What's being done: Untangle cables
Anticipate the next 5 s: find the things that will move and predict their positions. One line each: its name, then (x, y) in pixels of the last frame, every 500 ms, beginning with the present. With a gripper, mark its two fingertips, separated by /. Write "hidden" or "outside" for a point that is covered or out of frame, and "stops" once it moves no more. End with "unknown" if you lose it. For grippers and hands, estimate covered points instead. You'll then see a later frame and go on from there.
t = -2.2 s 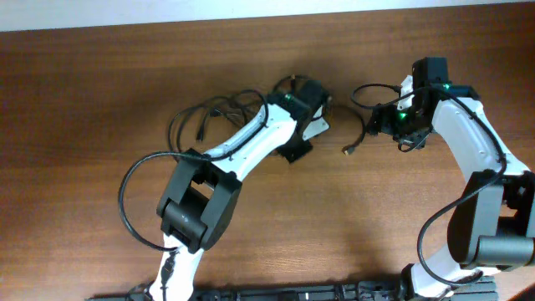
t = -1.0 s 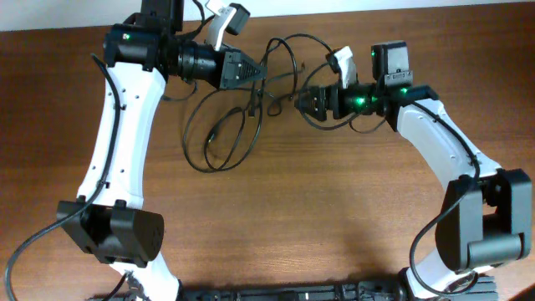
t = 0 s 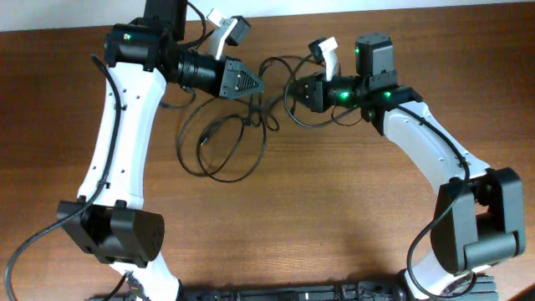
thin black cable: (263, 99) (270, 86) (261, 83) (249, 83) (236, 82) (239, 82) (242, 83) (246, 74) (301, 69) (407, 90) (487, 142)
long black cable with gold plugs: (236, 129) (250, 120) stops
black cable with thick plugs: (236, 127) (255, 117) (263, 117) (267, 120) (272, 122) stops
robot's left gripper: (262, 84)/(262, 84) (202, 83)/(202, 83) (173, 76)/(173, 76) (171, 81)/(171, 81) (193, 72)/(193, 72) (207, 62)/(207, 62) (208, 57)/(208, 57) (155, 90)/(191, 69) (125, 98)/(167, 80) (126, 99)/(168, 83) (129, 98)/(172, 82)
robot's right gripper: (287, 89)/(287, 89) (364, 94)/(364, 94) (396, 105)/(409, 112) (330, 107)/(352, 108) (254, 121)/(272, 104) (227, 124)/(234, 94) (230, 109)/(230, 108) (228, 89)/(229, 89) outside (414, 25)/(415, 26) outside

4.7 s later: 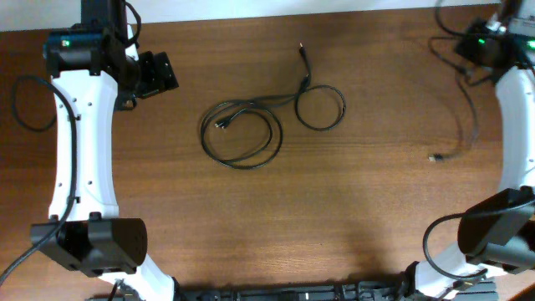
thin black cable: (460, 109) (505, 164) (506, 166) (496, 154) (492, 149) stops
long black cable with gold plugs: (251, 121) (251, 121) (251, 121) (251, 121) (251, 121) (251, 121) (251, 120) (252, 113) (252, 106) (252, 107) (250, 112)
black cable with thick plugs: (272, 122) (272, 122) (272, 122) (272, 122) (271, 122) (270, 122) (267, 121) (267, 115) stops
robot's left gripper: (130, 99)/(172, 83) (128, 98)/(170, 82) (128, 98)/(170, 82) (129, 98)/(171, 82) (141, 109)/(179, 96) (187, 122)/(217, 121) (207, 130)/(209, 130) (203, 102)/(203, 102) (207, 94)/(207, 94) stops
robot's right gripper: (480, 47)/(480, 47) outside (482, 80)/(509, 96) (369, 72)/(396, 74) (298, 113)/(323, 105) (309, 125)/(335, 116) (316, 123)/(343, 114) stops

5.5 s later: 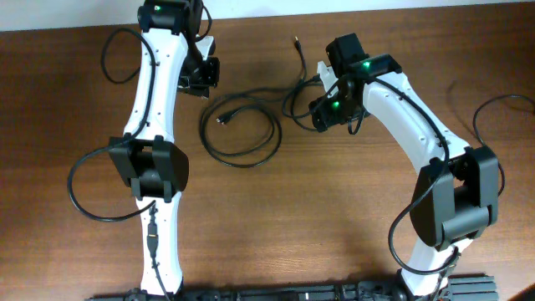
long black cable with gold plugs: (249, 117) (249, 117) (249, 117) (249, 114) (249, 112) (249, 113) (249, 113) (247, 112) (212, 115) (192, 152) (202, 158)
robot's left gripper: (205, 94)/(210, 94) (197, 98)/(212, 98) (199, 114)/(213, 115) (205, 120)/(205, 120) (202, 117)/(204, 117) (199, 118)/(207, 118) (204, 124)/(204, 124) (202, 122)/(202, 122) (154, 98)/(154, 98) (141, 148)/(141, 148) (150, 156)/(150, 156)
robot's right gripper: (316, 124)/(343, 115) (317, 125)/(343, 117) (317, 125)/(343, 117) (317, 126)/(343, 117) (317, 126)/(343, 117) (317, 126)/(343, 117) (317, 126)/(344, 117) (317, 126)/(344, 117) (317, 126)/(344, 117) (318, 128)/(345, 119) (302, 119)/(328, 111)

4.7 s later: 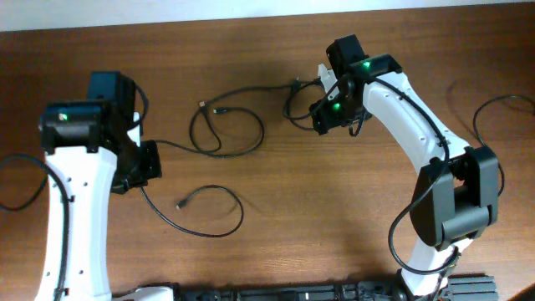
long black cable with gold plugs: (192, 176) (209, 146) (234, 120) (270, 120) (282, 119) (342, 113) (440, 113) (472, 126) (456, 138) stops
robot's left gripper: (142, 181)/(142, 181) (155, 145)/(155, 145) (193, 109)/(193, 109) (225, 107)/(225, 107) (239, 105)/(242, 105) (183, 132)/(210, 124) (159, 132)/(187, 123) (149, 136)/(177, 125) (133, 140)/(164, 125) (115, 151)/(147, 132) (116, 152)/(149, 131)
robot's right gripper: (316, 127)/(344, 118) (294, 115)/(319, 107) (258, 140)/(275, 126) (248, 145)/(256, 130) (251, 139)/(251, 139) (310, 114)/(310, 114) (442, 80)/(442, 80) (469, 85)/(494, 92) (384, 72)/(415, 76) (272, 116)/(298, 115) (249, 118)/(274, 129)

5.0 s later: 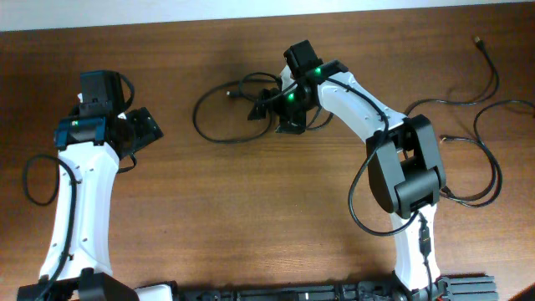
black cable with thick plugs: (263, 109) (263, 109) (262, 108) (264, 111) (313, 116) (376, 120) (417, 121) (426, 119) (426, 119) (435, 127) (470, 113)
robot's right gripper: (249, 118)/(274, 129) (254, 125)/(270, 133) (246, 128)/(257, 133) (253, 133)/(253, 133) (422, 80)/(423, 80) outside (453, 68)/(480, 80) (342, 103)/(364, 99) (323, 107)/(341, 103) (335, 115)/(335, 115) (466, 50)/(466, 50)

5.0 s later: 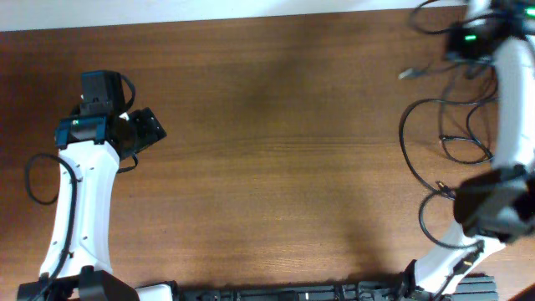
black cable with thick plugs: (470, 113) (498, 134) (472, 124) stops
robot's left gripper: (121, 152)/(154, 132) (121, 152)/(155, 132) (131, 134)/(162, 116) (167, 136)/(201, 134) (157, 159)/(196, 157) (136, 181)/(183, 171) (132, 183)/(179, 173) stops
robot's right gripper: (466, 50)/(466, 50) (522, 71)/(523, 72) (477, 52)/(517, 74) (375, 79)/(419, 78) (381, 123)/(427, 123) (392, 166)/(440, 166) (392, 167)/(440, 167) (387, 167)/(433, 168) (412, 167)/(467, 167) (407, 148)/(460, 145) (399, 151)/(449, 148)

